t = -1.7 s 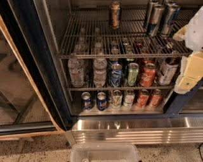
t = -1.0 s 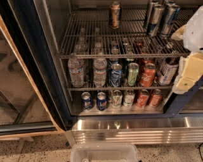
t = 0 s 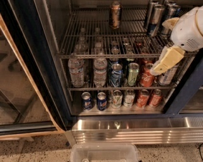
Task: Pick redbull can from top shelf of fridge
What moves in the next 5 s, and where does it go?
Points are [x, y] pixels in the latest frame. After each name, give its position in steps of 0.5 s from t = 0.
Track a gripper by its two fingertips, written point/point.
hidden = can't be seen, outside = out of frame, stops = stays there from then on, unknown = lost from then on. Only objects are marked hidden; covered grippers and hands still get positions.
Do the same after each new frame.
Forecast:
robot gripper with yellow fingers: [152, 73]/[163, 24] [146, 76]/[164, 28] [140, 80]/[164, 31] [135, 81]/[166, 36] [132, 80]/[172, 42] [131, 76]/[174, 44] [131, 69]/[180, 44] [131, 62]/[183, 41] [135, 48]/[182, 28] [141, 34]/[179, 17] [145, 30]/[184, 17]

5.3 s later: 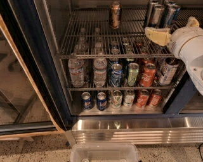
robot gripper with yellow fingers: [146, 30]/[191, 19] [149, 27]/[187, 17] [147, 28]/[194, 17] [147, 26]/[192, 16] [152, 20]/[180, 12] [156, 16]/[184, 8] [161, 16]/[191, 8] [162, 17]/[191, 11] [160, 19]/[188, 13] [159, 20]/[186, 14] [159, 20]/[185, 15]

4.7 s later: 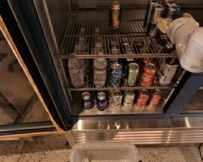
robot gripper with yellow fingers: [158, 20]/[186, 15] [159, 20]/[184, 15] [161, 19]/[184, 15] [162, 18]/[181, 15] [162, 17]/[180, 15] [164, 17]/[182, 15] [165, 17]/[182, 15] [164, 17]/[182, 15] [163, 17]/[181, 15] stops

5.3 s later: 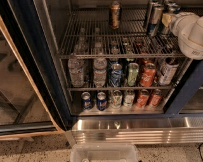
silver and blue Red Bull can: [170, 21] [170, 21] [170, 21] [171, 20] [171, 20] [172, 20] [172, 20] [172, 20] [172, 18] [175, 16] [180, 14]
robot gripper with yellow fingers: [163, 16]/[180, 14] [163, 16]/[180, 14] [163, 16]/[179, 15] [164, 17]/[179, 15] [164, 17]/[179, 16] [164, 17]/[179, 16] [164, 18]/[179, 17] [164, 18]/[179, 17] [165, 16]/[180, 14] [167, 13]/[183, 12] [171, 10]/[187, 10]

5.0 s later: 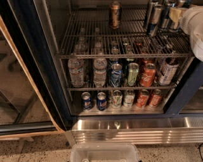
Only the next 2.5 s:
silver and blue Red Bull can: [180, 14] [180, 20] [177, 27] [177, 28] [176, 31] [181, 28]
robot gripper with yellow fingers: [171, 10]/[187, 10] [171, 16]/[188, 15] [168, 24]/[186, 22] [168, 25]/[186, 23] [167, 27]/[186, 25] [172, 25]/[191, 22]

